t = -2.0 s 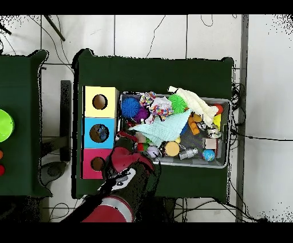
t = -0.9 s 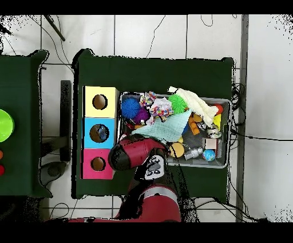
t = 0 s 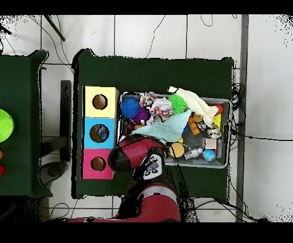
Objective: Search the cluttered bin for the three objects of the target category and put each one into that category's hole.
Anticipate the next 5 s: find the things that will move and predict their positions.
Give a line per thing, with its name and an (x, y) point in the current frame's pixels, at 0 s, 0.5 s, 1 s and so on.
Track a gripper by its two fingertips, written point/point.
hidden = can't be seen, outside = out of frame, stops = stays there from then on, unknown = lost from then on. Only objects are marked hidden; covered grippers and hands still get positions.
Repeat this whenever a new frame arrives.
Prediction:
gripper: (132, 135)/(139, 139) (138, 137)/(138, 137) (138, 137)/(138, 137) (131, 135)/(138, 138) (131, 135)/(139, 138) (131, 136)/(139, 138) (130, 136)/(138, 138) stops

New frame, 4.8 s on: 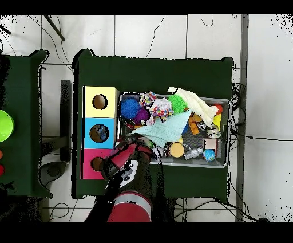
gripper: (129, 138)/(137, 140) (130, 138)/(138, 140) (131, 138)/(137, 139) (138, 138)/(138, 138) (137, 138)/(137, 138) (135, 140)/(135, 140) (132, 140)/(132, 140) (130, 140)/(134, 141) (128, 142)/(137, 144) (129, 146)/(137, 148) (130, 144)/(138, 146)

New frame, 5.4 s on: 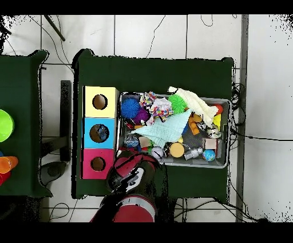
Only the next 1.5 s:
gripper: (130, 145)/(138, 147) (136, 146)/(137, 146) (137, 146)/(137, 146) (133, 145)/(141, 147)

